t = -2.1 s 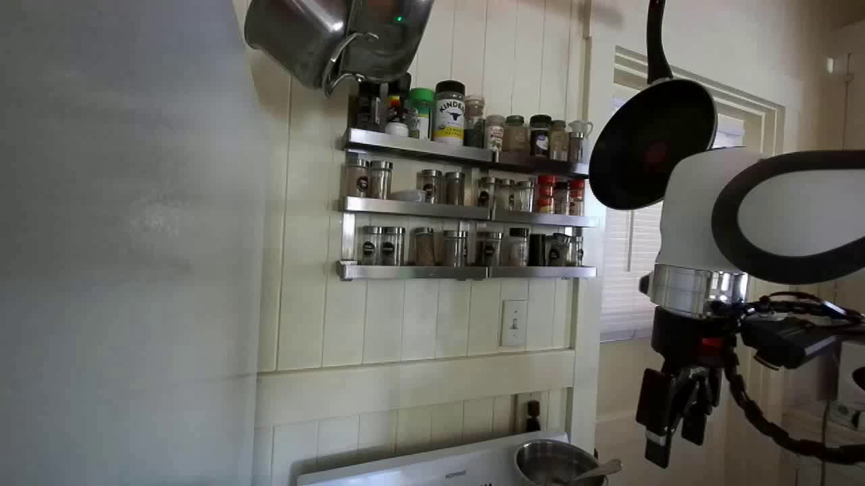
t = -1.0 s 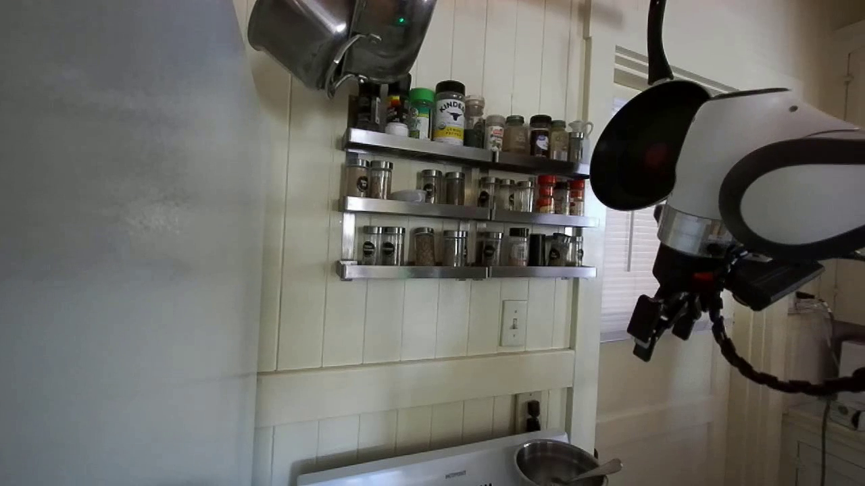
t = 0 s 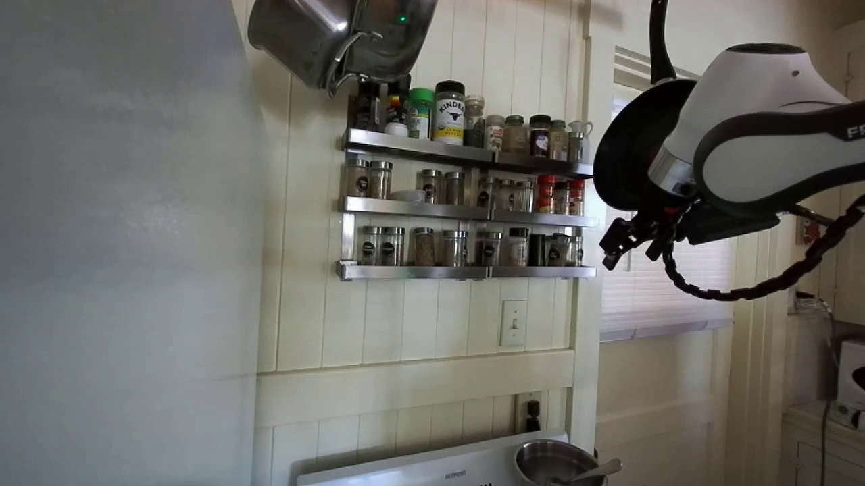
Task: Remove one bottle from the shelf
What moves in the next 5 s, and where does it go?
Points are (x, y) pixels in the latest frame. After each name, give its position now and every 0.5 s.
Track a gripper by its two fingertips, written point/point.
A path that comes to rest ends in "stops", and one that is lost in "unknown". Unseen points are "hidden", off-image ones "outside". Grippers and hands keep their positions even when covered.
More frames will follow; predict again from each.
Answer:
gripper: (649, 258)/(610, 268) (635, 242)/(594, 256) (611, 239)/(571, 253) (606, 235)/(566, 244) (591, 244)/(553, 248) (602, 262)/(564, 265) (605, 239)/(567, 243) (595, 240)/(558, 243) (583, 239)/(549, 242) (581, 242)/(548, 244) (575, 244)/(557, 245)

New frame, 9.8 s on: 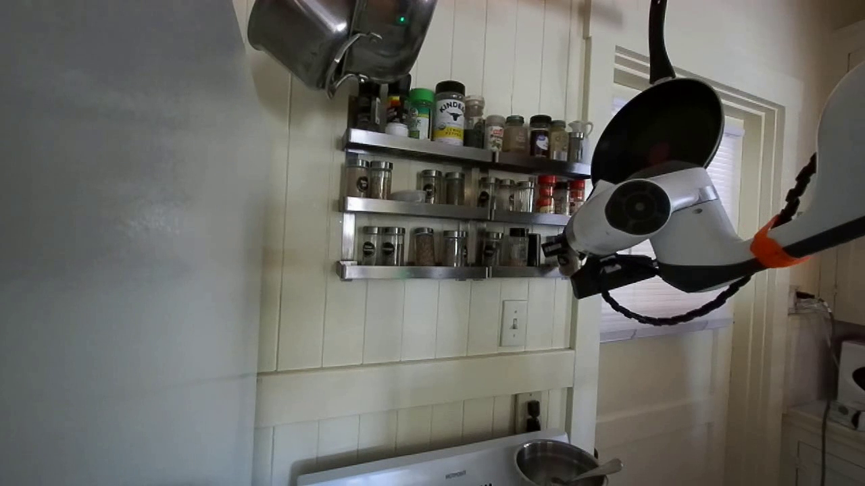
glass spice jar with black label: (565, 257) (570, 280) (564, 347) (554, 410) (526, 366) (509, 364) (484, 380) (465, 411) (456, 431) (458, 434) (465, 433)
gripper: (573, 245)/(554, 251) (578, 269)/(558, 273) (572, 335)/(553, 338) (555, 397)/(538, 407) (524, 349)/(511, 361) (519, 342)/(507, 353) (481, 367)/(466, 377) (476, 388)/(456, 395) (457, 419)/(437, 427) (466, 415)/(445, 420) (475, 433)/(452, 436)

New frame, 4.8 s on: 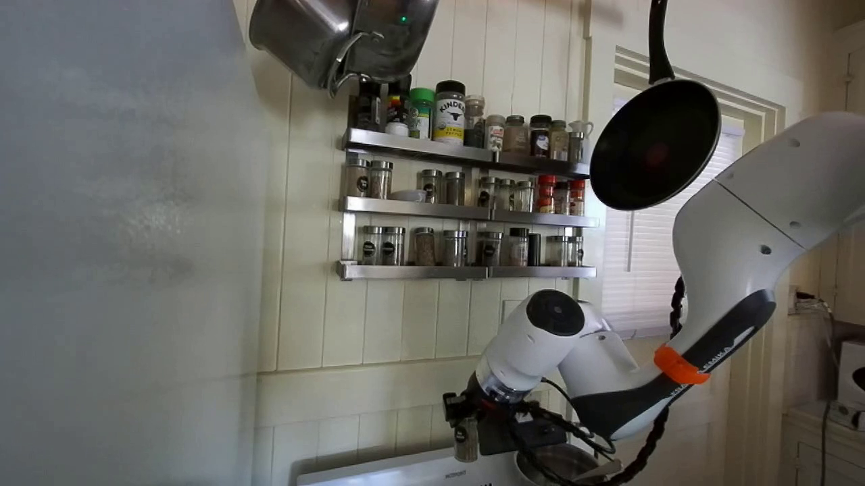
gripper: (474, 418)/(452, 421) (483, 461)/(461, 465) outside outside outside outside outside outside outside outside outside

